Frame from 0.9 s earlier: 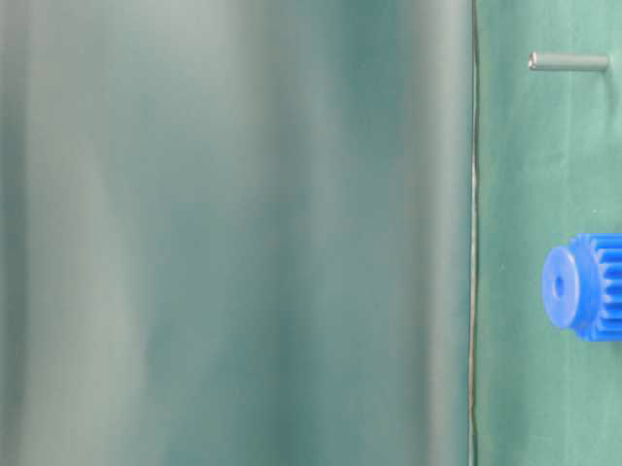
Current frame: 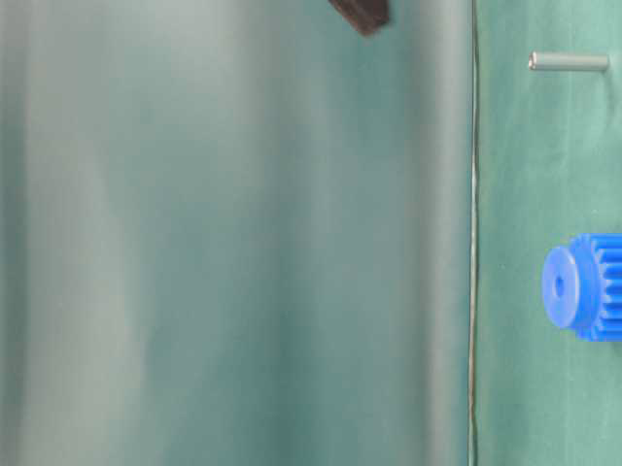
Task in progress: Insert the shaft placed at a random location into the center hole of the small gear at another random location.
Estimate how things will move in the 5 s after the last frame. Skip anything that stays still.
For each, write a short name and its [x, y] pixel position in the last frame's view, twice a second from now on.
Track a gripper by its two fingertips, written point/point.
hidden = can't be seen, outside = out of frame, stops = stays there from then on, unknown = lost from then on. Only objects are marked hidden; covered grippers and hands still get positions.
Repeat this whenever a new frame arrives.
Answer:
silver metal shaft: [569, 62] [569, 62] [569, 62] [551, 68] [509, 82] [474, 110] [478, 230] [495, 287] [511, 292] [512, 291] [494, 285]
black robot gripper: [383, 23]/[368, 33] [514, 64]/[485, 64] [543, 71]/[515, 69] [524, 78]/[514, 77] [482, 92]/[472, 90] [446, 121]/[437, 117] [448, 243]/[440, 237] [463, 300]/[455, 293] [481, 306]/[472, 299] [482, 306]/[474, 299] [463, 301]/[455, 294]

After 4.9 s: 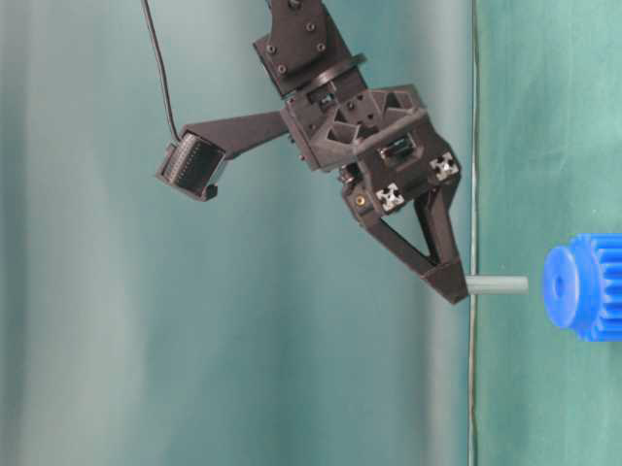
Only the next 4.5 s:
silver metal shaft: [489, 284] [515, 287] [536, 288] [578, 286] [578, 286] [580, 287] stops
black robot gripper: [458, 300]/[450, 293] [484, 303]/[476, 296] [507, 306]/[498, 299] [548, 305]/[538, 298] [548, 305]/[538, 298] [530, 285]/[513, 275] [512, 264]/[488, 252] [498, 247]/[466, 232] [498, 243]/[466, 229] [498, 240]/[466, 226]

